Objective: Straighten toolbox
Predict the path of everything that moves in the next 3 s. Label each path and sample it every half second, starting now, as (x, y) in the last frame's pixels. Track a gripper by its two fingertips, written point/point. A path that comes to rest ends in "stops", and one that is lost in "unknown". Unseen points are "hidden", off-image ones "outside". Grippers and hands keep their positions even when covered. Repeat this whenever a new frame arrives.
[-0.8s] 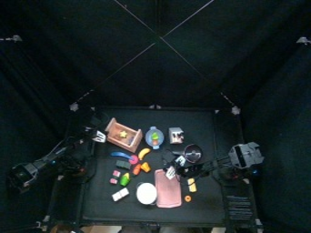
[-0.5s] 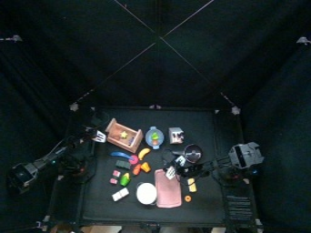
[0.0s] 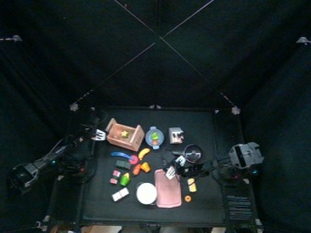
robot's left gripper: (107, 131)/(110, 132) (106, 129)/(109, 130) (104, 129)/(108, 130) (108, 133)/(112, 133) (108, 132)/(112, 132) (109, 136)/(114, 136) (108, 136)/(116, 136)

